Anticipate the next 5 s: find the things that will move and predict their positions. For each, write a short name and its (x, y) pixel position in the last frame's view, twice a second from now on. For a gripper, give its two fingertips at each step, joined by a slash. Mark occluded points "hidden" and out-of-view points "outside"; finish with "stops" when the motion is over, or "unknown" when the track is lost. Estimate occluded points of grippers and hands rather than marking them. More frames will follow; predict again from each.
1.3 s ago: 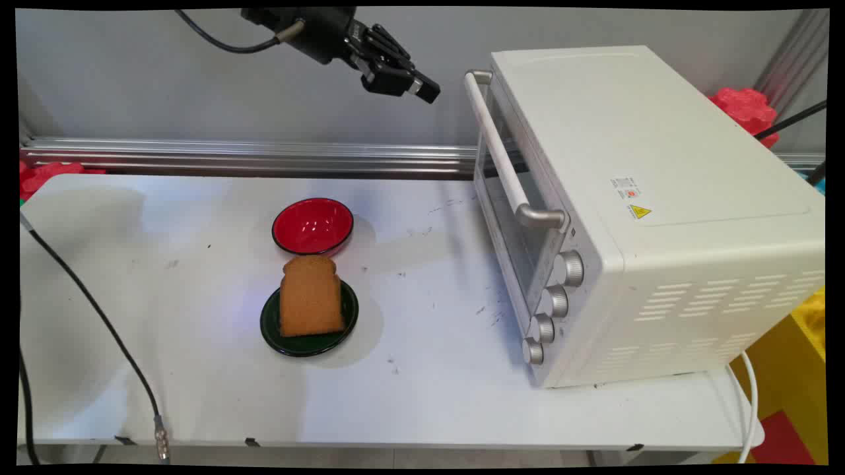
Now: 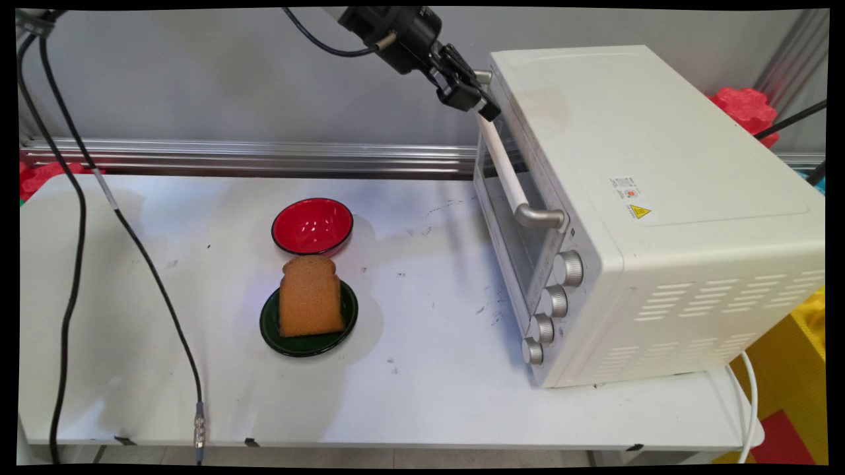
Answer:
toaster oven glass door: (511, 197) (511, 197) (511, 197) (511, 197) (511, 197) (506, 198) (495, 201) (482, 205) (470, 211) (458, 216) (448, 223)
black robot gripper: (491, 117)/(498, 110) (497, 122)/(504, 114) (503, 127)/(509, 119) (507, 133)/(514, 125) (507, 139)/(514, 131) (497, 146)/(504, 138) (478, 154)/(485, 146) (458, 165)/(464, 157) (438, 179)/(444, 170) (419, 193)/(424, 184) (401, 207)/(405, 197)

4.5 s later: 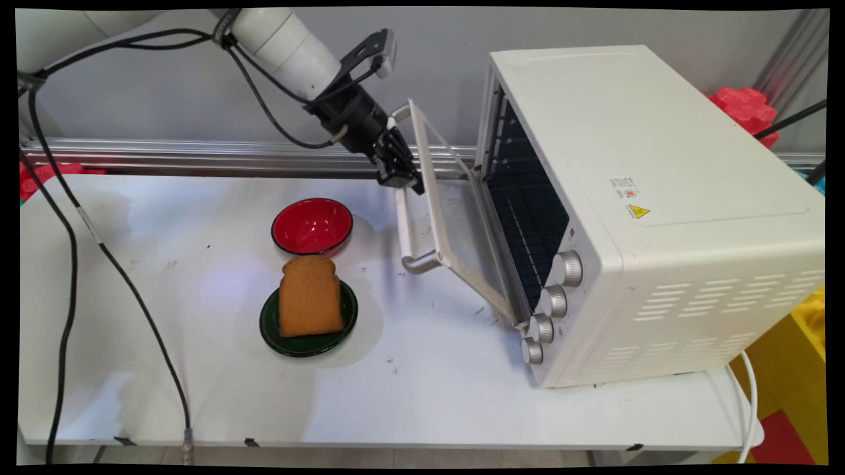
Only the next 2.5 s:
toaster oven glass door: (457, 216) (447, 223) (441, 227) (438, 231) (435, 236) (433, 239)
black robot gripper: (417, 194)/(422, 185) (400, 208)/(404, 198) (391, 217)/(395, 206) (384, 224)/(388, 213) (377, 230)/(382, 220) (372, 235)/(378, 224)

